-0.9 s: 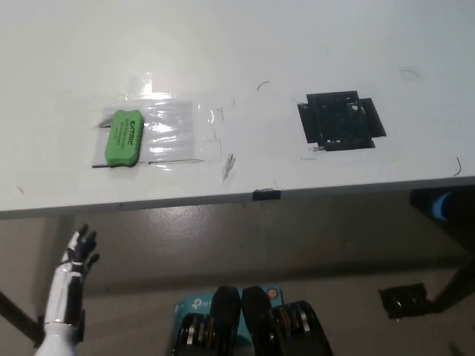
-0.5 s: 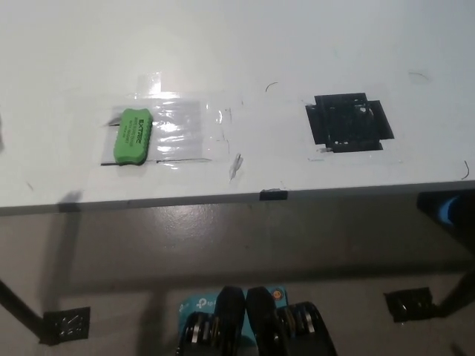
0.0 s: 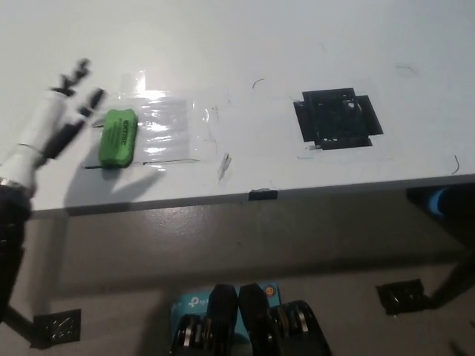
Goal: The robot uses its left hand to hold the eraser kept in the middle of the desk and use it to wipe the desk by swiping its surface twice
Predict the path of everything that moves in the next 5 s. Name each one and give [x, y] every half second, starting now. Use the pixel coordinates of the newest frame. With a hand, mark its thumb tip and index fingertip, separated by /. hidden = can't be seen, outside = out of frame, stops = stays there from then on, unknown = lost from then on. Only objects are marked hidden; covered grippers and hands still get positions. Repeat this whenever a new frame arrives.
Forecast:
green eraser: [119, 138] [124, 137] [128, 132] [128, 132] [128, 132] [128, 132] [128, 132] [128, 132] [132, 132] [139, 131] [140, 128]
left robot hand: [102, 91]/[87, 62] [185, 164]/[158, 129] [186, 185]/[169, 133] [171, 131]/[163, 58] [181, 144]/[169, 72] [172, 156]/[156, 91] [178, 160]/[158, 99] [168, 170]/[141, 114] [172, 172]/[138, 123] [182, 169]/[145, 122] [184, 163]/[146, 119]

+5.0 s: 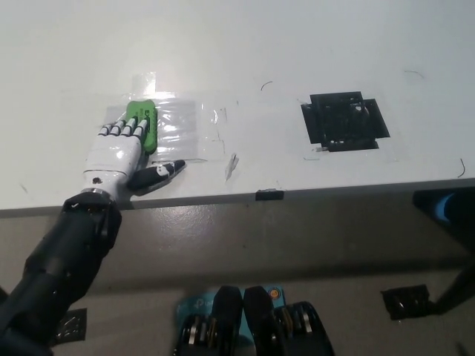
green eraser: [140, 128] [165, 122] [222, 124] [301, 142] [298, 141] [280, 136] [189, 124] [126, 124] [116, 126] [121, 126] [116, 129]
left robot hand: [184, 163]/[146, 119] [209, 159]/[171, 116] [252, 156]/[228, 118] [340, 191]/[309, 138] [334, 191]/[306, 137] [315, 186]/[288, 132] [229, 164]/[194, 118] [173, 158]/[131, 118] [163, 157]/[120, 119] [157, 136]/[116, 98] outside

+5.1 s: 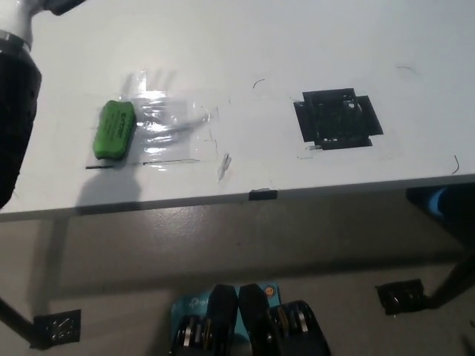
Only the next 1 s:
left robot hand: outside [148, 179]/[96, 151] [163, 276]/[138, 245]

